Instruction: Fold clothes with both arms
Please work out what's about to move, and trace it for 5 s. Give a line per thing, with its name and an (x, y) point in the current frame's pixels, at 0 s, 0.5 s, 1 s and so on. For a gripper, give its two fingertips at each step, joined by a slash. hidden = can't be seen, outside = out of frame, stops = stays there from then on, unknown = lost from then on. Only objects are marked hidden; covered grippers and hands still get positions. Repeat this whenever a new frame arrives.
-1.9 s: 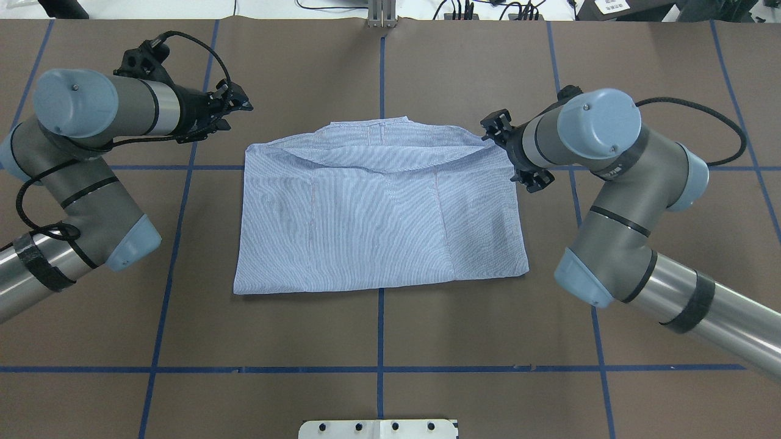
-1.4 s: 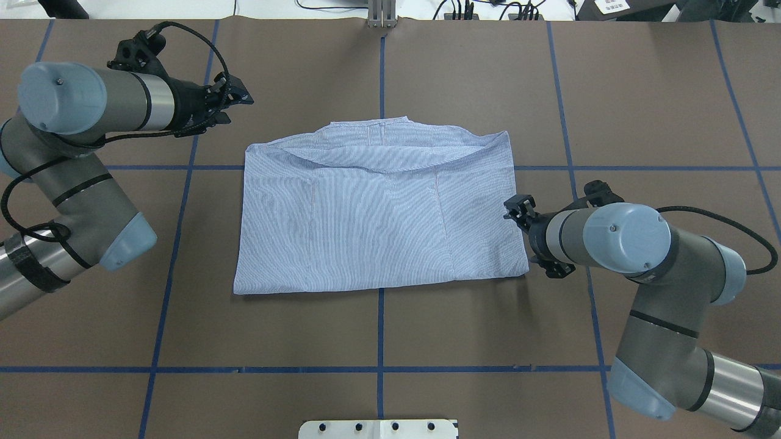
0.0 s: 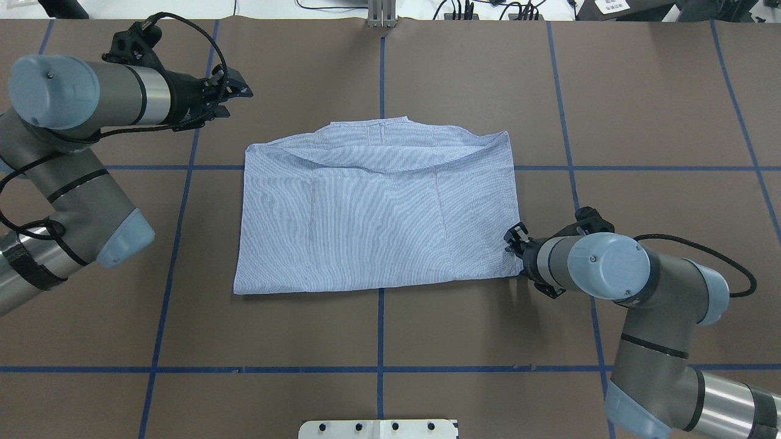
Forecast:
light blue striped shirt: (381, 210) (381, 210) (383, 219) (402, 273) (412, 297) stops
robot's left gripper: (230, 112)/(251, 94) (231, 111)/(252, 93) (237, 106)/(258, 87) (235, 111)/(256, 92) (229, 146)/(253, 126) (216, 212)/(242, 189) (244, 269)/(269, 249) (221, 270)/(245, 256) (229, 283)/(250, 271) (239, 286)/(260, 275) (239, 286)/(258, 275)
robot's right gripper: (509, 246)/(526, 272) (514, 256)/(516, 258) (514, 269)/(515, 270) (501, 383)/(501, 384) outside (475, 336)/(510, 377) (458, 237)/(488, 278) (457, 227)/(487, 267) (463, 217)/(494, 255) (467, 213)/(499, 250) (468, 213)/(499, 250)

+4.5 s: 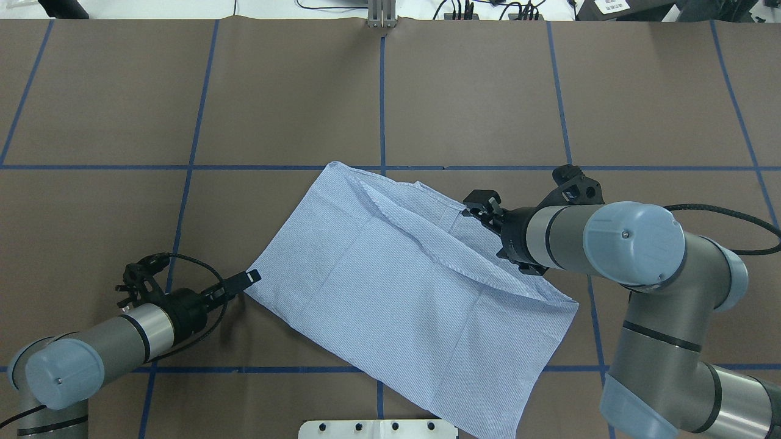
light blue striped shirt: (412, 298) (412, 298) (412, 298) (416, 292) (401, 265) (377, 233) (375, 227) stops
robot's left gripper: (239, 286)/(260, 275) (240, 286)/(258, 275) (250, 281)/(250, 280) (269, 252)/(269, 252) (289, 160)/(290, 160) (285, 102)/(286, 102) (292, 88)/(296, 88) (268, 88)/(294, 82) (226, 111)/(252, 105) (221, 113)/(247, 107) (220, 114)/(246, 108)
robot's right gripper: (467, 213)/(499, 250) (468, 213)/(499, 250) (471, 214)/(503, 251) (473, 215)/(505, 252) (476, 215)/(508, 253) (478, 214)/(509, 251) (478, 214)/(509, 251) (444, 236)/(478, 270) (430, 289)/(477, 302) (431, 301)/(479, 302) (424, 298)/(471, 294)

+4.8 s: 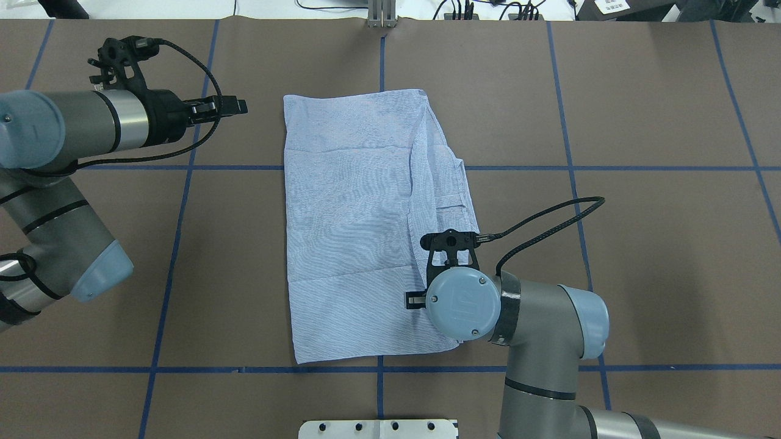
robot's right gripper: (425, 299)/(472, 297) (430, 288)/(476, 283) (463, 264)/(508, 255) (472, 260)/(519, 257) (443, 263)/(486, 286) (432, 292)/(465, 323) (436, 305)/(464, 334) (439, 309)/(458, 331) (438, 306)/(456, 328) (442, 310)/(446, 315) (442, 311)/(443, 312)

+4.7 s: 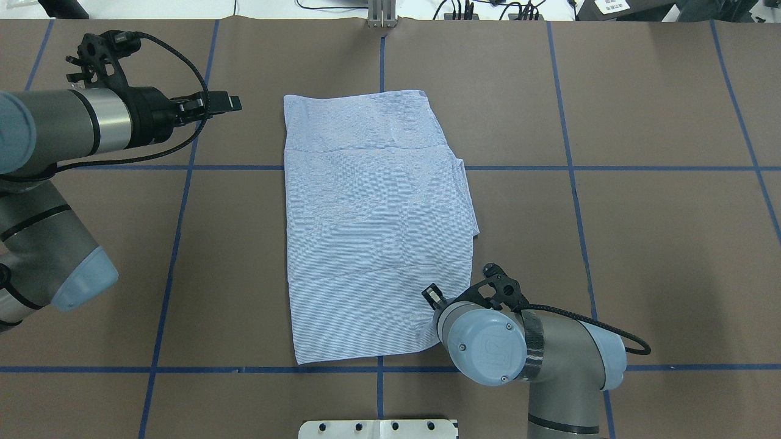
light blue striped shirt: (375, 227) (376, 233) (378, 239) (382, 247) (382, 248) (382, 248) (382, 248) (382, 248) (382, 249) (382, 263) (384, 284)
robot's left gripper: (214, 112)/(240, 105) (224, 123)/(248, 105) (252, 210)/(273, 188) (267, 317)/(288, 294) (278, 364)/(300, 343) (291, 376)/(310, 358) (299, 386)/(312, 375) (305, 376)/(306, 375) (311, 370)/(312, 370) (319, 388)/(319, 388) (308, 414)/(309, 414)
robot's right gripper: (443, 311)/(445, 313) (442, 313)/(443, 315) (445, 328)/(446, 330) (448, 333)/(450, 335) (448, 335)/(449, 336) (448, 335)/(449, 337) (447, 336)/(448, 338) (448, 336)/(449, 338) (447, 336)/(448, 337) (452, 346)/(454, 348) (474, 379)/(475, 381)

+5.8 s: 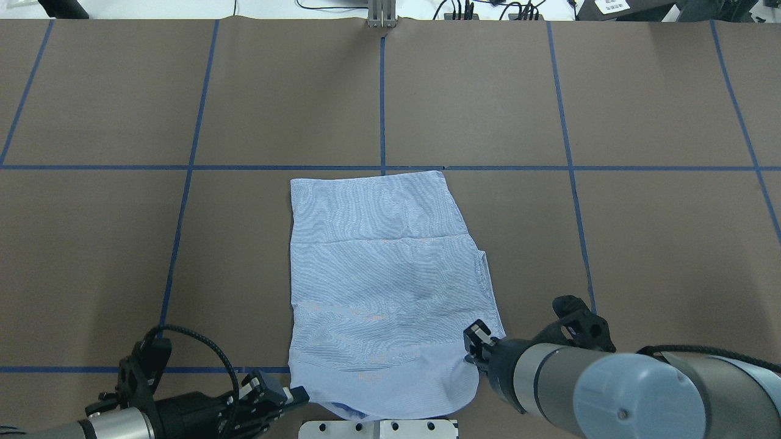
light blue striped shirt: (387, 299) (387, 277) (387, 257) (385, 247) (382, 240) (382, 231) (384, 222) (384, 222) (385, 221) (388, 205) (388, 201)
robot's left gripper: (306, 392)/(307, 391) (311, 302)/(311, 302) (318, 236)/(319, 236) (311, 192)/(312, 191) (300, 183)/(301, 183) (298, 169)/(299, 168) (276, 153)/(293, 133) (265, 137)/(284, 118) (250, 123)/(270, 104) (239, 125)/(258, 105) (229, 119)/(249, 101)
robot's right gripper: (471, 357)/(472, 359) (455, 291)/(456, 293) (450, 250)/(451, 251) (442, 220)/(444, 221) (428, 193)/(429, 194) (426, 171)/(428, 173) (410, 127)/(434, 152) (394, 147)/(426, 177) (405, 177)/(417, 187) (423, 138)/(423, 138) (458, 109)/(458, 109)

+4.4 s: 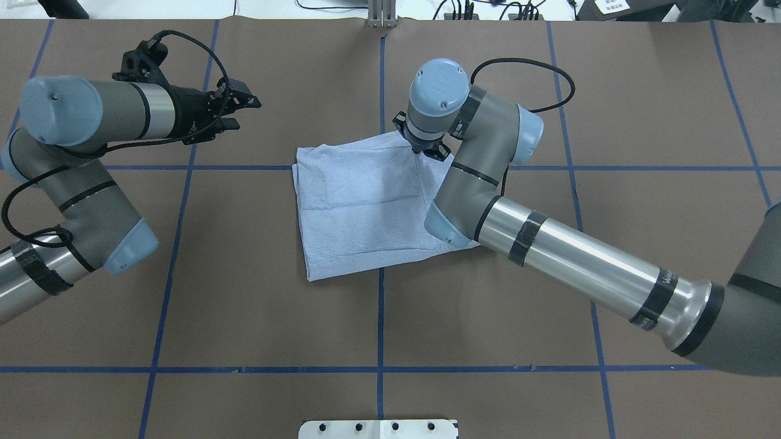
robot's left gripper: (240, 124)/(260, 105) (233, 121)/(253, 102) (192, 118)/(215, 108) (73, 103)/(103, 109) outside outside outside outside outside outside outside
robot's right gripper: (419, 149)/(419, 149) (447, 112)/(447, 112) (512, 95)/(512, 95) (618, 81)/(618, 81) (733, 109)/(733, 109) outside outside outside outside outside outside

